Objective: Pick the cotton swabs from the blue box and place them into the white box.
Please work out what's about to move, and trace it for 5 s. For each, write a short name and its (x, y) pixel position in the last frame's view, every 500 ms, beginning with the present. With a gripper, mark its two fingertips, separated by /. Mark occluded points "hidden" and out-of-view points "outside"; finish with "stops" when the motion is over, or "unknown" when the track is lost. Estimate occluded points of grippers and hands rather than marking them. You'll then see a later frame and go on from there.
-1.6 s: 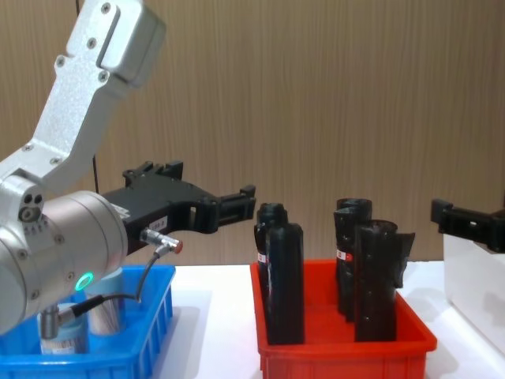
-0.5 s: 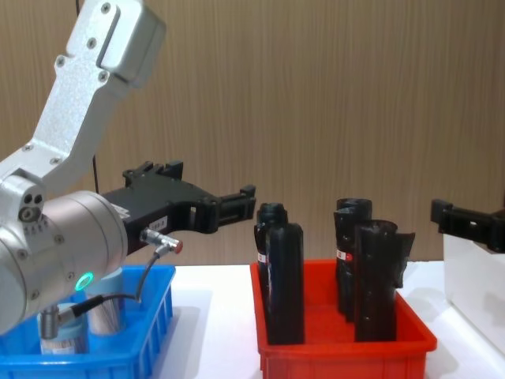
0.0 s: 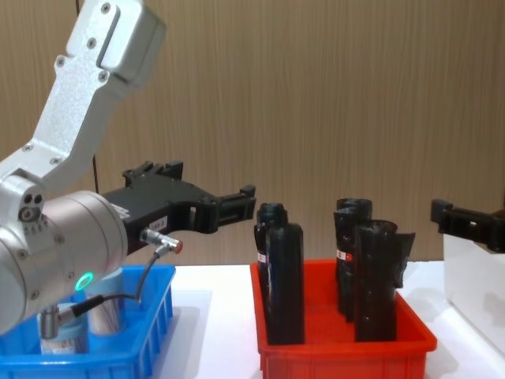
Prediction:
clear swab jar with teal lid: (64, 339) (64, 339) (64, 339) (64, 339) (64, 339) (64, 339) (64, 339) (65, 339) (68, 338) (81, 296) (117, 238)
left gripper: (251, 202)/(178, 174) (226, 203)/(154, 181) (201, 204)/(129, 188) (166, 220)/(93, 211) (125, 251)/(50, 247) (99, 280)/(24, 278) (93, 302)/(21, 301) (94, 314)/(32, 314) (92, 320)/(52, 319) (106, 275)/(64, 273) (141, 216)/(99, 212)

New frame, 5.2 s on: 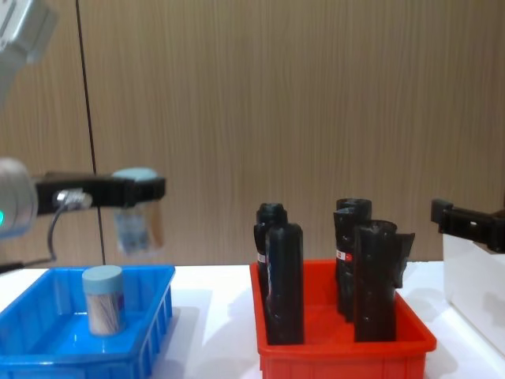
clear swab jar with teal lid: (137, 211) (202, 162) (251, 146) (300, 131) (316, 126) (323, 123) stops
left gripper: (161, 189)/(119, 183) (228, 132)/(184, 126) (279, 114)/(236, 110) (329, 95)/(288, 93) (346, 89)/(305, 88) (353, 87)/(312, 85) stops
right gripper: (436, 212)/(503, 197) (436, 212)/(503, 197) (436, 212)/(503, 197) (436, 212)/(503, 197) (424, 207)/(492, 192) (409, 201)/(476, 186) (391, 192)/(454, 183) (370, 180)/(428, 175) (349, 171)/(405, 168) (331, 167)/(386, 163) (316, 162)/(369, 158)

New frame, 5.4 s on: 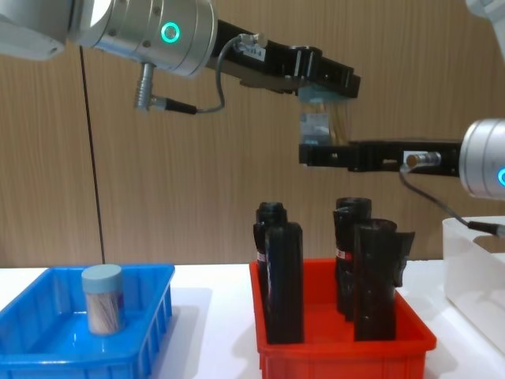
clear swab jar with teal lid: (324, 123) (323, 123) (327, 127) (335, 142) (343, 156) (381, 162) (443, 167) (486, 171) hidden hidden hidden
left gripper: (356, 86)/(314, 84) (355, 85)/(313, 84) (358, 84)/(307, 85) (365, 84)/(301, 88) stops
right gripper: (303, 156)/(353, 151) (296, 149)/(342, 145) (295, 144)/(335, 140) (299, 141)/(335, 137) (309, 142)/(342, 139) (348, 150)/(380, 147) (410, 156)/(441, 153) (473, 170)/(492, 167) (502, 185)/(503, 183) outside outside

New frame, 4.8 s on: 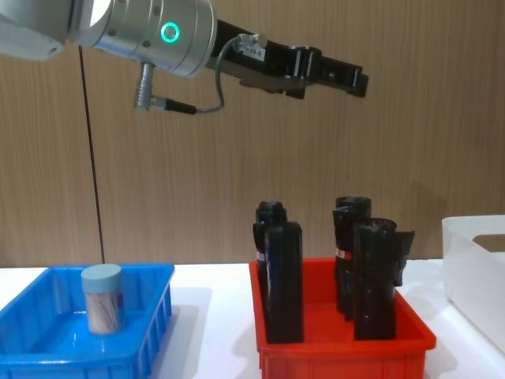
left gripper: (365, 84)/(301, 88) (365, 84)/(301, 88) (365, 84)/(301, 88) (360, 90)/(296, 92) (335, 120)/(272, 114) (301, 160)/(236, 142) (274, 185)/(208, 159) (255, 199)/(184, 171) (251, 202)/(178, 174) stops
right gripper: outside outside outside outside outside (490, 220)/(503, 213) (465, 219)/(503, 206) (440, 213)/(503, 199) (436, 212)/(503, 197) (438, 213)/(503, 199) (438, 220)/(502, 206)

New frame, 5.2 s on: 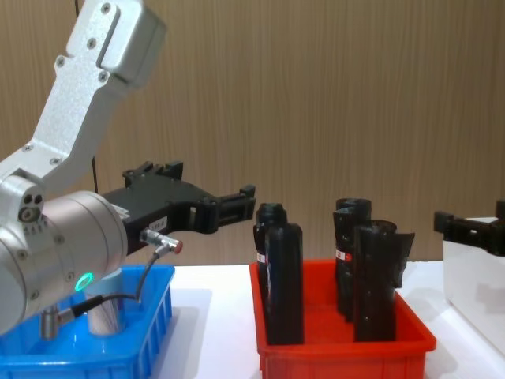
black garbage bag roll: (376, 286) (376, 286) (376, 286) (376, 285) (376, 285) (376, 274) (393, 234) (436, 170) (480, 107) (503, 130) hidden
right gripper: (438, 223)/(500, 209) (402, 234)/(458, 221) (371, 244)/(420, 230) (363, 245)/(401, 233) (355, 247)/(382, 235) (351, 237)/(372, 227) (370, 194)/(393, 187) (414, 127)/(439, 126) (458, 60)/(484, 65) (499, 76)/(503, 78) outside

